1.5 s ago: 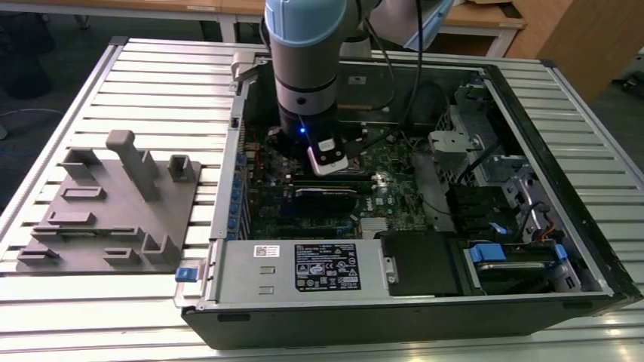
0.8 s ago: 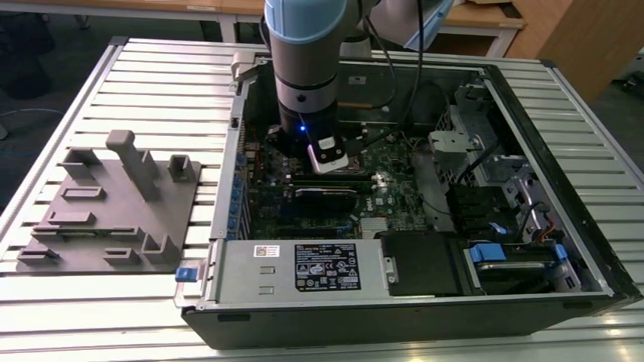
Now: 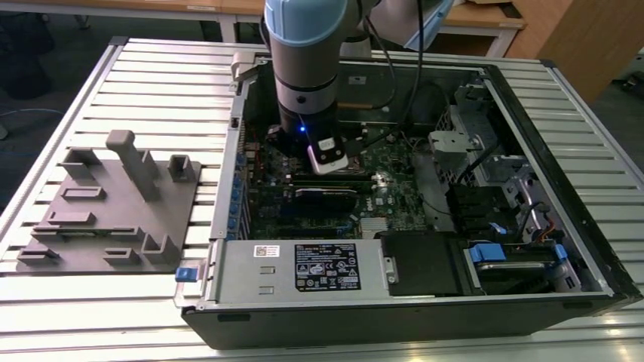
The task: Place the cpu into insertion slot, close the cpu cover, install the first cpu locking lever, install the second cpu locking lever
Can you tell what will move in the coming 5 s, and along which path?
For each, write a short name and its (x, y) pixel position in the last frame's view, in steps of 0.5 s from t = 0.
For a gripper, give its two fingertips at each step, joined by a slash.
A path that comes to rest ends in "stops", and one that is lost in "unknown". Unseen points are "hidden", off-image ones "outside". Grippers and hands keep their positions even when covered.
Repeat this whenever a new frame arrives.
gripper: (308, 170)/(308, 170) (308, 169)/(308, 169) (308, 168)/(308, 168) (309, 163)/(308, 163) (309, 157)/(309, 157) (310, 152)/(309, 152) (310, 149)/(309, 149) (310, 149)/(309, 149) (314, 149)/(314, 149) (320, 149)/(320, 149) (326, 149)/(326, 149)

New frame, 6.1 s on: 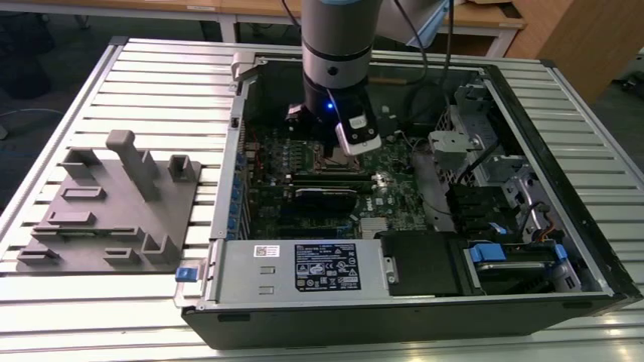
gripper: (328, 154)/(328, 154) (328, 158)/(328, 158) (328, 161)/(327, 161) (328, 162)/(327, 162) (325, 161)/(325, 161) (322, 164)/(322, 164) (319, 168)/(318, 168) stops

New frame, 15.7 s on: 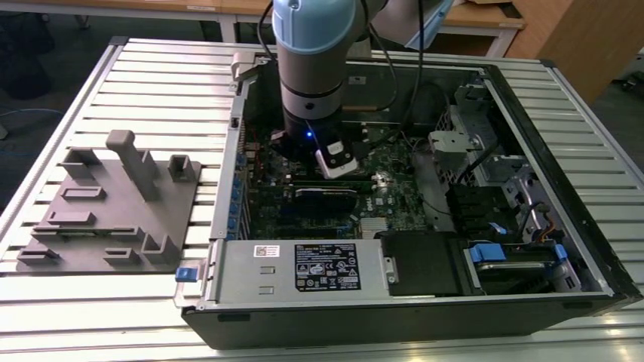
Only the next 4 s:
gripper: (311, 173)/(310, 173) (310, 172)/(310, 172) (310, 172)/(310, 172) (310, 172)/(310, 172) (310, 173)/(310, 173) (310, 172)/(310, 172) (310, 168)/(310, 168) (311, 163)/(310, 163) (311, 159)/(311, 159)

